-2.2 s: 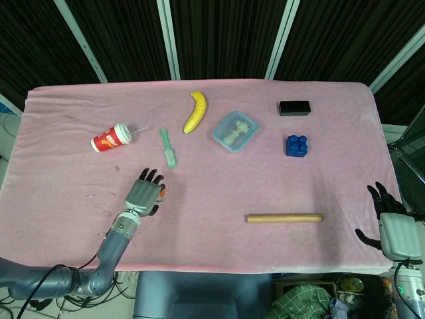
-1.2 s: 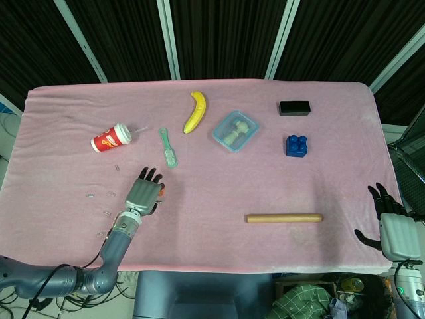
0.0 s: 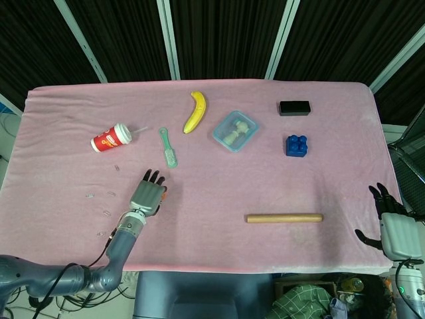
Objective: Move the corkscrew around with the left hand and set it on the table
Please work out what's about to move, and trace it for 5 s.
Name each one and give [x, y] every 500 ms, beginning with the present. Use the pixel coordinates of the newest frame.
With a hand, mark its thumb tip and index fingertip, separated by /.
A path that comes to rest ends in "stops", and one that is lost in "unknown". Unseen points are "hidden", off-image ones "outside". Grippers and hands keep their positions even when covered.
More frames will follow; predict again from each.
small metal corkscrew: [152, 199] [152, 199] [152, 199] [152, 198] [150, 192] [144, 183] [134, 181] [122, 187] [111, 190] [108, 191] [109, 187]
left robot hand: [159, 205]/[162, 199] [160, 204]/[162, 200] [160, 203]/[163, 200] [159, 201]/[162, 197] [155, 193]/[156, 190] [143, 184]/[145, 181] [131, 182]/[132, 179] [120, 186]/[121, 183] [108, 189]/[109, 186] [104, 190]/[104, 187] [104, 186]/[105, 182]

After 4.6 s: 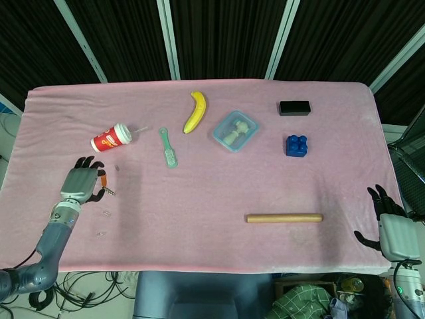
small metal corkscrew: [109, 191] [109, 185] [112, 175] [114, 165] [114, 164] [115, 163] [96, 175] [81, 189] [81, 192] [88, 192] [91, 198]
metal paper clip: [112, 193] [113, 188] [115, 178] [117, 167] [117, 167] [118, 165] [99, 177] [84, 191] [84, 194] [91, 194] [94, 200]
metal paper clip: [117, 167] [117, 167] [117, 167] [117, 167] [117, 168] [118, 166] [98, 177] [83, 192] [84, 195] [90, 194] [94, 201]
metal paper clip: hidden [90, 195] [90, 195] [90, 195] [90, 195] [90, 195] [90, 195] [90, 195] [90, 195] [94, 195] [98, 202]
left robot hand: [104, 189]/[104, 186] [105, 184]/[105, 181] [107, 174]/[108, 171] [110, 162]/[111, 159] [111, 162]/[111, 159] [110, 161]/[111, 158] [90, 173]/[91, 169] [75, 187]/[75, 184] [75, 191]/[76, 188] [82, 190]/[83, 187] [85, 198]/[85, 194]

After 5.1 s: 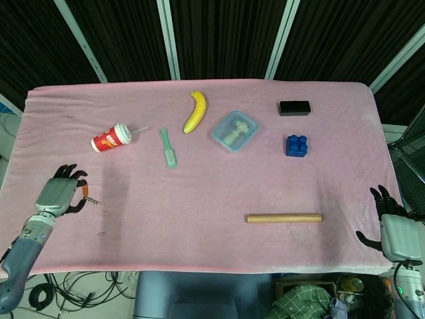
small metal corkscrew: [91, 200] [102, 212] [106, 213] [104, 216] [101, 224] [97, 231] [96, 231] [96, 231] [111, 219] [137, 209] [160, 207]
metal paper clip: [94, 202] [105, 214] [110, 215] [107, 218] [104, 226] [100, 233] [100, 233] [100, 233] [114, 221] [140, 211] [163, 209]
metal paper clip: [94, 203] [105, 215] [109, 215] [107, 218] [104, 226] [100, 233] [100, 234] [100, 234] [114, 223] [139, 212] [162, 210]
metal paper clip: [98, 203] [107, 215] [112, 215] [109, 218] [107, 226] [104, 233] [102, 233] [102, 233] [117, 222] [143, 212] [166, 210]
metal paper clip: [107, 213] [107, 213] [114, 216] [110, 218] [107, 226] [104, 233] [102, 234] [102, 234] [117, 223] [143, 213] [166, 211]
metal paper clip: [101, 234] [101, 234] [101, 234] [101, 234] [101, 234] [101, 234] [100, 234] [100, 234] [114, 223] [140, 212] [162, 210]
left robot hand: [85, 199]/[86, 196] [96, 210]/[97, 207] [101, 211]/[102, 207] [98, 214]/[99, 211] [95, 223]/[96, 220] [91, 230]/[92, 227] [91, 231]/[92, 227] [91, 231]/[93, 227] [105, 219]/[107, 215] [131, 208]/[133, 205] [155, 205]/[157, 201]

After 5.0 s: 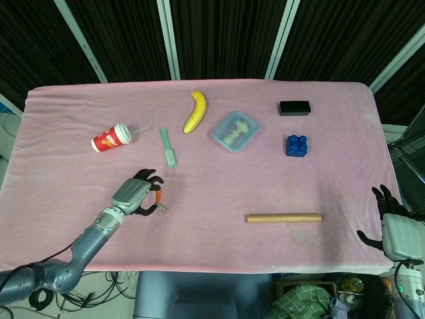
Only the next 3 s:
small metal corkscrew: [161, 207] [159, 209] [158, 206] [158, 200] [157, 197] stops
metal paper clip: [167, 211] [165, 212] [165, 210] [167, 205] stops
left robot hand: [156, 205]/[158, 201] [154, 206]/[156, 203] [153, 203]/[155, 200] [150, 196]/[153, 193] [143, 204]/[153, 172] [118, 203]/[129, 162] [104, 201]/[114, 158]

